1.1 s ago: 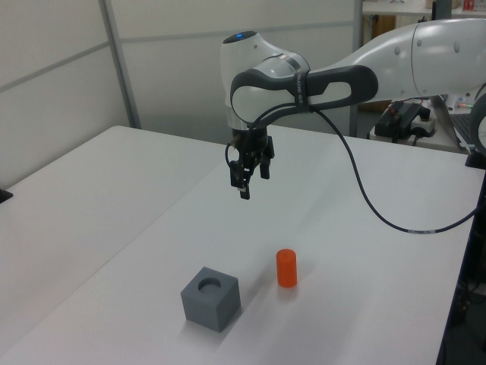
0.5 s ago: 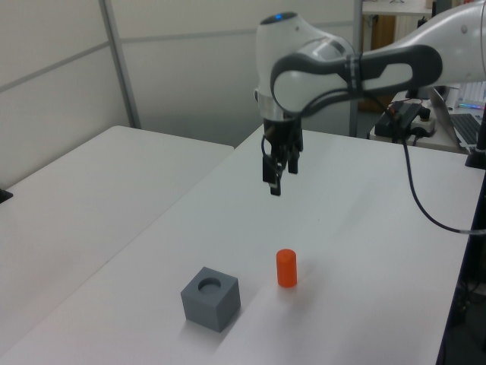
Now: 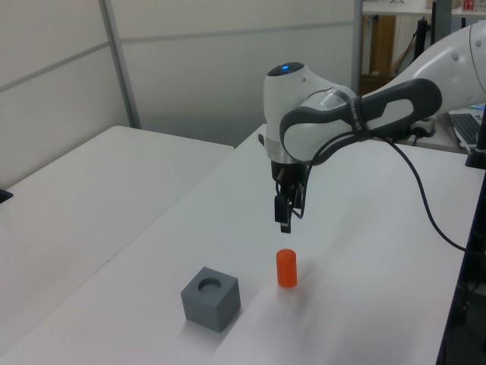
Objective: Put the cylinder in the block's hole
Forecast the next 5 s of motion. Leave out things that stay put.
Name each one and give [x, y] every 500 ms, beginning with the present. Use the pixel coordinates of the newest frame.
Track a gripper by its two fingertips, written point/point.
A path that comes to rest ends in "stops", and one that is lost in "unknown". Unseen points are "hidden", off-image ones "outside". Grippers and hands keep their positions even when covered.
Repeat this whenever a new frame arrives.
orange cylinder: [286, 268] [286, 268] [286, 268] [284, 265] [246, 241] [215, 251] [208, 265] [210, 272] [210, 274] stops
gripper: [297, 209]/[286, 232] [294, 236]/[286, 261] [292, 248]/[288, 270] [288, 250]/[285, 264] [255, 228]/[248, 240] [223, 239]/[213, 252] [215, 247]/[205, 260] [216, 254]/[206, 267] [216, 260]/[206, 274] [217, 256]/[204, 274] [222, 213]/[202, 236]

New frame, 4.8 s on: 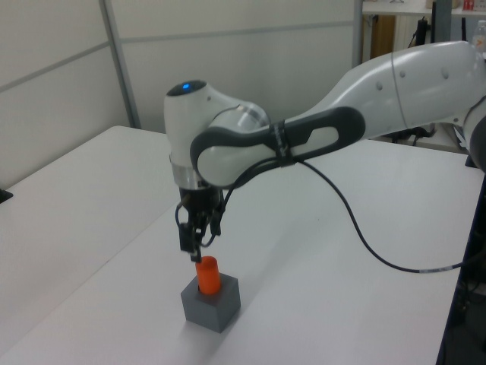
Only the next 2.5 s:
gripper: [215, 237]/[197, 262] [245, 186]/[226, 208] [257, 189]/[237, 210] [259, 189]/[239, 209] stops

